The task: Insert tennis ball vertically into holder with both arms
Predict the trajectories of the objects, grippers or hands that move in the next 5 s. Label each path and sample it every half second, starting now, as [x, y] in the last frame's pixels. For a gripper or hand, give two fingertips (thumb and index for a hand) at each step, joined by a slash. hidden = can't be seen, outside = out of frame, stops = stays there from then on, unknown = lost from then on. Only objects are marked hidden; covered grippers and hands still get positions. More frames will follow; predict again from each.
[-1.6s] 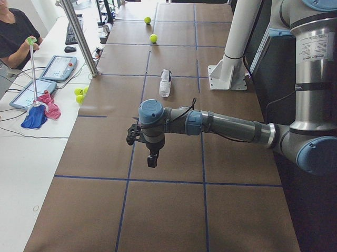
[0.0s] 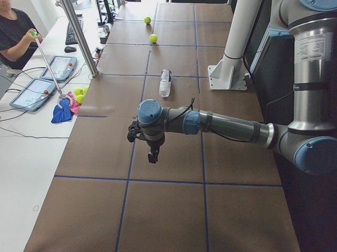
green-handled reacher stick: [50, 67] [53, 73] stops
hand on the left: [34, 32]/[36, 36] [42, 42]/[47, 49] outside outside outside outside outside outside outside outside [37, 39]/[41, 45]
hand on the right: [38, 36]/[41, 41] [46, 48]/[51, 52] outside outside outside outside outside outside outside outside outside
robot's left gripper: [156, 160]/[161, 143] [154, 158]/[160, 141] [144, 129]/[155, 117] [142, 90]/[155, 82] [154, 73]/[167, 70] [157, 68]/[170, 67] [157, 63]/[169, 63] [159, 65]/[171, 66] [162, 68]/[173, 70] [160, 70]/[171, 73] [160, 72]/[171, 74]

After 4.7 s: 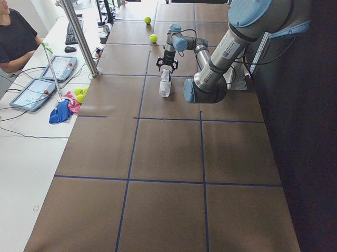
clear tennis ball can: [165, 83] [165, 83] [165, 83] [165, 83] [165, 83] [165, 83] [164, 79] [161, 74] [162, 62] [163, 50] [163, 54]
green-handled reacher stick: [54, 74] [54, 74] [53, 77] [52, 83] [51, 86] stops
hand on the left: outside [41, 40]/[46, 47] [43, 45]/[49, 53] [40, 51]/[46, 58] [47, 51]/[53, 58] [66, 46]/[72, 51] [70, 44]/[76, 48] stops
robot's left gripper: [160, 72]/[171, 74] [160, 73]/[172, 75] [161, 74]/[172, 76] [161, 75]/[172, 77] [161, 76]/[172, 78] [161, 78]/[171, 80] [161, 79]/[170, 80] [157, 68]/[165, 70] [153, 49]/[161, 49] [156, 42]/[164, 40] [157, 48]/[164, 45]
robot's right gripper: [168, 3]/outside [168, 4]/outside [168, 4]/[166, 0] [168, 4]/[166, 0] [168, 4]/[166, 0] [168, 4]/[166, 1] [168, 4]/[166, 1] [168, 4]/[166, 1] [167, 4]/[166, 1] [164, 7]/[162, 4] [159, 12]/[158, 8]

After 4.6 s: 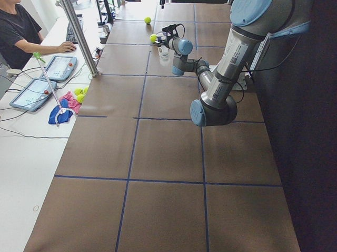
clear tennis ball can: [163, 49] [164, 55] [164, 60] [167, 62] [168, 63] stops
robot's left gripper: [157, 42]/[165, 39] [156, 49]/[164, 45] [159, 54]/[166, 51] [161, 56]/[169, 53] stops
robot's right gripper: [163, 8]/[161, 4] [159, 13]/[157, 9] [158, 15]/[156, 11] [158, 16]/[157, 12] [158, 18]/[156, 14] [157, 24]/[155, 19] [154, 29]/[153, 23] [152, 33]/[151, 28] [154, 39]/[152, 33] [155, 42]/[153, 35] [152, 39]/[150, 35]

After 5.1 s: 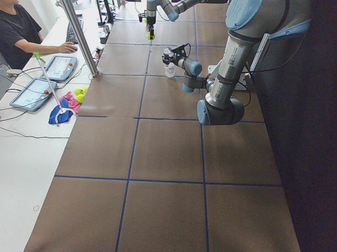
yellow tennis ball: [151, 36] [155, 36] [160, 37] [165, 40] [168, 53] [171, 73] stops
hand on the left: [70, 44]/[76, 48] [70, 44]/[76, 48] [70, 44]/[76, 48] [69, 42]/[75, 46] [57, 41]/[61, 45] [36, 40]/[38, 45] outside outside outside outside outside
robot's right gripper: [151, 39]/[150, 35] [153, 36]/[154, 34] [159, 36]/[160, 35] [164, 43]/[165, 42] [166, 45]/[167, 45] [168, 46]/[169, 45] [162, 38]/[163, 37] [147, 28]/[148, 24] [141, 20]/[143, 14] stops

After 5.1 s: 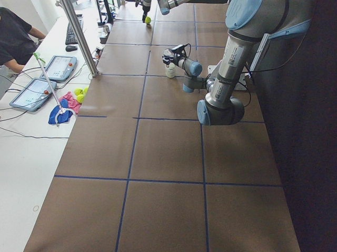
yellow tennis ball: [147, 20] [146, 20] [145, 19] [150, 22] [159, 29] [166, 36] [173, 43] [170, 43] [170, 55] [171, 65] [171, 65]
robot's right gripper: [144, 22]/[146, 15] [146, 24]/[148, 17] [146, 23]/[147, 18] [143, 21]/[145, 17] [156, 31]/[159, 28] [167, 44]/[170, 42] [170, 46]/[173, 45] [167, 46]/[171, 45] [166, 46]/[170, 45] [166, 46]/[171, 44] [162, 41]/[167, 40]

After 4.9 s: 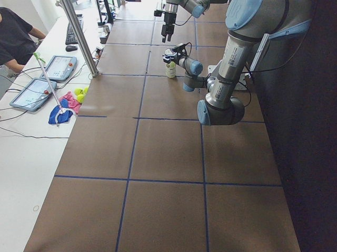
robot's left gripper: [163, 56]/[172, 51] [164, 47]/[174, 41] [160, 41]/[170, 34] [142, 52]/[151, 44] [124, 78]/[132, 68] [112, 112]/[121, 101] [111, 139]/[121, 126] [124, 168]/[129, 150] [135, 183]/[140, 164] [141, 188]/[144, 168] [147, 190]/[149, 170]
robot's right gripper: [163, 43]/[168, 41] [158, 38]/[164, 37] [154, 32]/[158, 30] [148, 22]/[151, 19] [144, 9]/[147, 6] [144, 3]/outside [146, 3]/outside [150, 3]/outside [156, 3]/outside [159, 4]/[158, 0] [161, 6]/[161, 2]

